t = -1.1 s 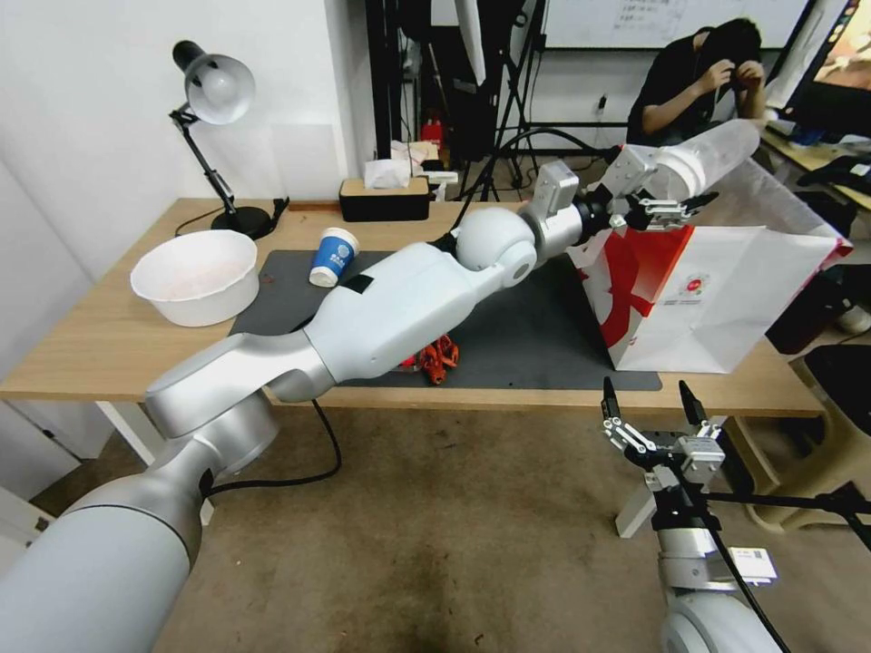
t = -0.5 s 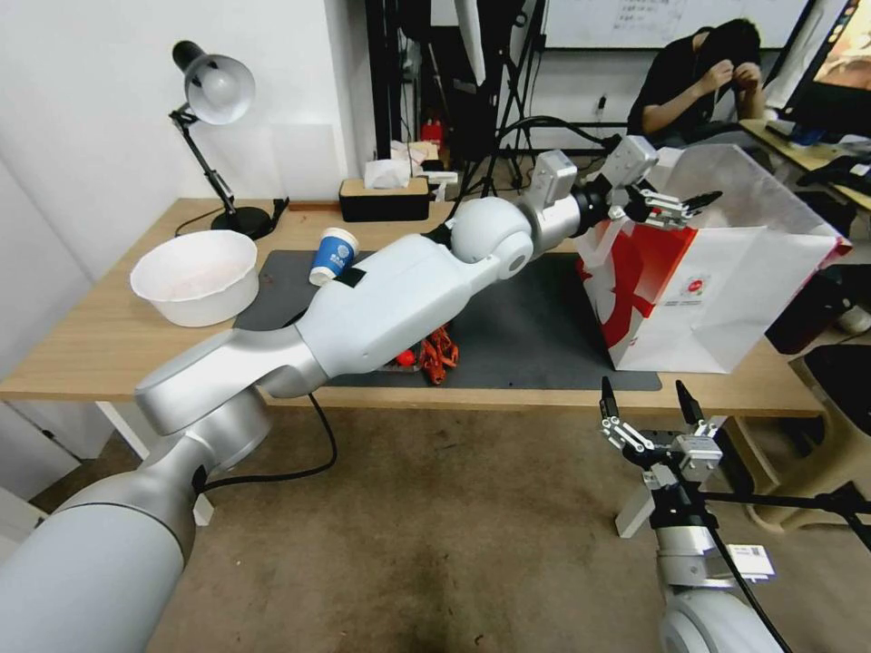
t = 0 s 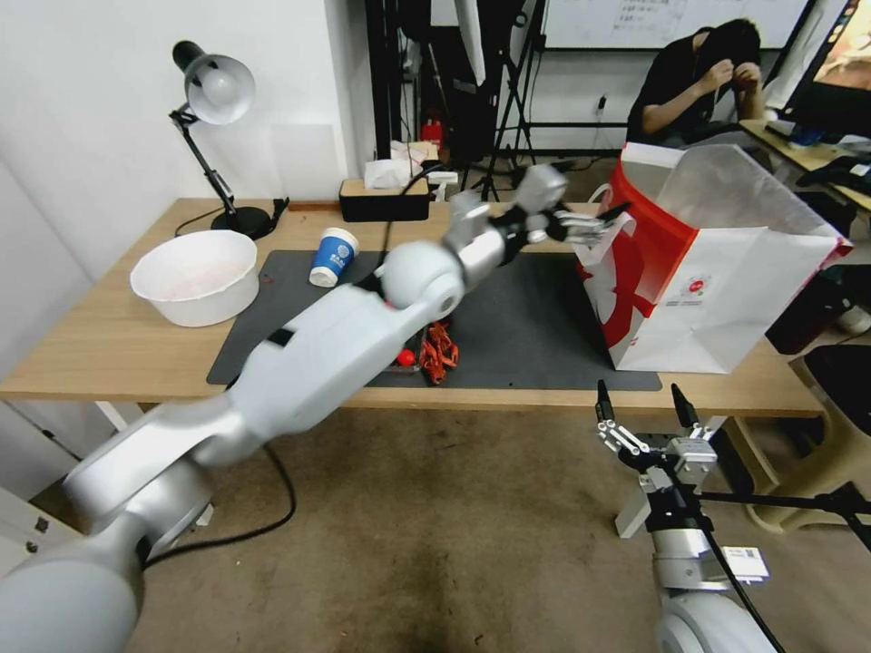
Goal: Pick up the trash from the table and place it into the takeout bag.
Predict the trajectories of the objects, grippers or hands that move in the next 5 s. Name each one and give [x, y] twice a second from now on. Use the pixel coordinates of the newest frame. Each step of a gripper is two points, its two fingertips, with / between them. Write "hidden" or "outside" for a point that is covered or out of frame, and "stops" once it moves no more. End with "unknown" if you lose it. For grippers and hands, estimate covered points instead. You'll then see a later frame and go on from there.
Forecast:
blue paper cup: [333, 256] [333, 256] [333, 256] [333, 256] [333, 256] [333, 256] [334, 256] [334, 255] [335, 255] [336, 249] [381, 221]
robot's left gripper: [573, 165]/[627, 204] [419, 253]/[468, 283] [321, 315]/[375, 335] [273, 340]/[331, 351] [287, 301]/[343, 311] [297, 256]/[349, 259] [312, 236]/[360, 240] [312, 242]/[358, 247] [312, 247]/[358, 252] [320, 257]/[351, 260] [349, 227]/[355, 227]
robot's right gripper: [675, 384]/[604, 380] [671, 388]/[601, 384] [655, 384]/[588, 386] [649, 385]/[583, 389] [650, 387]/[583, 391] [648, 389]/[582, 392] [652, 392]/[586, 395] stops

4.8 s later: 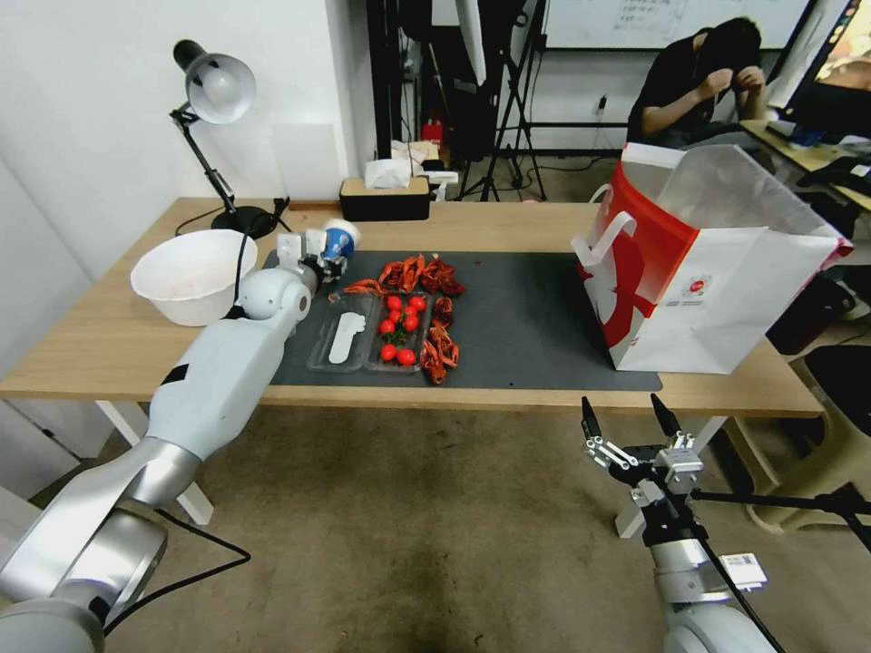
blue paper cup: [336, 245] [448, 185] [560, 125] [666, 137] [715, 173] [695, 199] hidden hidden hidden hidden hidden
robot's left gripper: [325, 257]/[342, 258] [415, 167]/[416, 167] [562, 126]/[562, 126] [716, 152]/[717, 152] [694, 178]/[722, 192] [650, 170]/[711, 201] [533, 180]/[592, 204] [419, 223]/[474, 242] [294, 276]/[355, 284] [241, 348]/[305, 347] [223, 410]/[290, 404]

